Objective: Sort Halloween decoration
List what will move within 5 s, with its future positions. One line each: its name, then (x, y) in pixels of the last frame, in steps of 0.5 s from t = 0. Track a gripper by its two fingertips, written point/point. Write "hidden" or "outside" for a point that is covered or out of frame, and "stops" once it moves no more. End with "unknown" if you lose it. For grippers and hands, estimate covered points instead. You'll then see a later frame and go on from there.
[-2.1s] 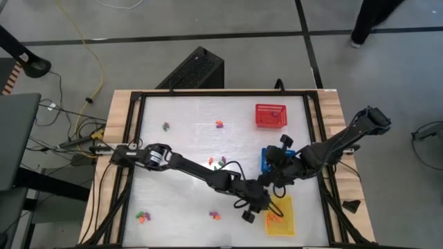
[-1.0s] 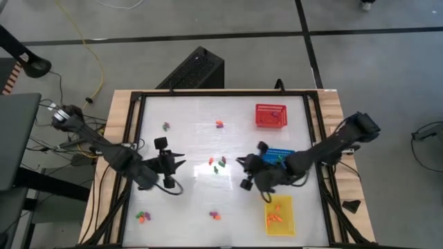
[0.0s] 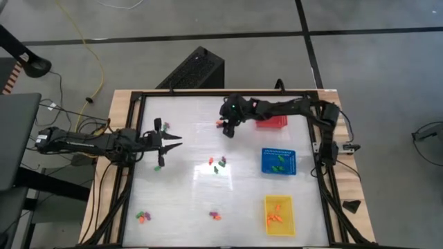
robot's right gripper: (218, 127)/(220, 120) (218, 130)/(219, 124) (214, 120)/(217, 114) (207, 145)/(209, 138) (213, 164)/(215, 157) (219, 164)/(221, 158) (219, 164)/(222, 158) (220, 168)/(221, 164) (218, 169)/(219, 167) (213, 171)/(214, 169) (214, 169)/(215, 167)

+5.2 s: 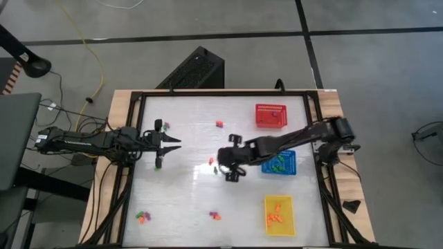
robot's left gripper: (181, 142)/(181, 146) (181, 142)/(181, 146) (181, 142)/(181, 146) (181, 142)/(181, 146) (181, 142)/(181, 146) (181, 142)/(181, 146) (181, 144)/(181, 148) (181, 145)/(181, 150) (178, 160)/(176, 164) stops
robot's right gripper: (222, 160)/(222, 158) (239, 148)/(240, 146) (253, 159)/(253, 157) (271, 157)/(272, 155) (272, 156)/(277, 151) (245, 158)/(250, 149) (228, 160)/(230, 149) (201, 162)/(203, 151) (180, 183)/(180, 172) (171, 189)/(170, 178) (182, 175)/(182, 164)

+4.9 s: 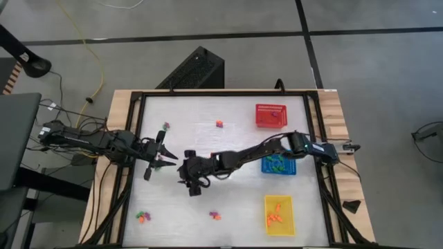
robot's left gripper: (178, 159)/(177, 164) (178, 160)/(176, 164) (178, 157)/(177, 162) (177, 157)/(176, 161) (176, 148)/(176, 152) (169, 126)/(171, 129) (170, 123)/(172, 127) (170, 124)/(172, 128) (172, 130)/(174, 134) (175, 136)/(176, 140) (163, 150)/(163, 153)
robot's right gripper: (178, 181)/(177, 170) (199, 133)/(202, 124) (211, 126)/(216, 118) (171, 162)/(173, 153) (162, 165)/(162, 156) (161, 158)/(162, 150) (161, 156)/(163, 148) (163, 163)/(163, 154) (156, 159)/(157, 151) (173, 162)/(172, 153) (219, 163)/(217, 153)

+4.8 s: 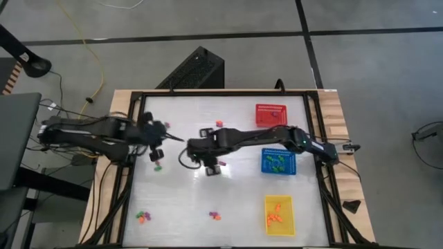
purple toy figure: (157, 163) hidden hidden hidden hidden (194, 172) (194, 171) (195, 170) (196, 168) stops
robot's left gripper: (166, 135)/(167, 138) (157, 157)/(156, 161) (158, 158)/(154, 166) (156, 159)/(154, 162) (159, 166)/(159, 166) (193, 178)/(193, 178) (197, 169)/(197, 169) (196, 170)/(196, 170) (197, 168)/(197, 168) stops
robot's right gripper: (205, 159)/(204, 149) (232, 161)/(233, 149) (248, 170)/(251, 159) (252, 168)/(255, 158) (239, 167)/(244, 158) (201, 187)/(201, 176) (197, 178)/(198, 168) (195, 175)/(196, 166) (194, 170)/(194, 161) stops

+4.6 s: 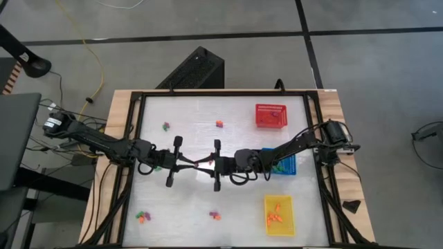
purple toy figure: (196, 165) (197, 167) (209, 169) hidden hidden hidden (265, 120) stops
robot's left gripper: (198, 165)/(198, 165) (198, 164)/(197, 168) (194, 161)/(193, 169) (190, 158)/(188, 165) stops
robot's right gripper: (194, 168)/(194, 162) (194, 167)/(194, 164) (206, 169)/(206, 167) (254, 175)/(255, 173) (269, 127)/(270, 126) (271, 116)/(275, 113) (245, 126)/(250, 121) (216, 168)/(218, 161) (214, 212)/(213, 204) (214, 185)/(216, 177) (218, 163)/(220, 156)

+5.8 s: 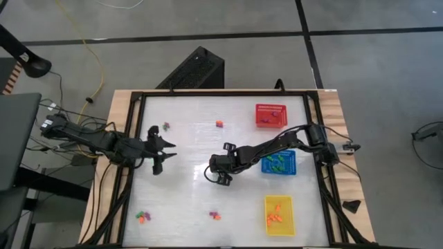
robot's right gripper: (222, 165)/(222, 164) (235, 161)/(235, 160) (260, 117)/(261, 116) (264, 108)/(267, 106) (248, 121)/(254, 115) (211, 162)/(213, 153) (206, 164)/(207, 155) (211, 166)/(213, 157) (212, 164)/(215, 155) (213, 167)/(216, 159) (217, 165)/(220, 159)

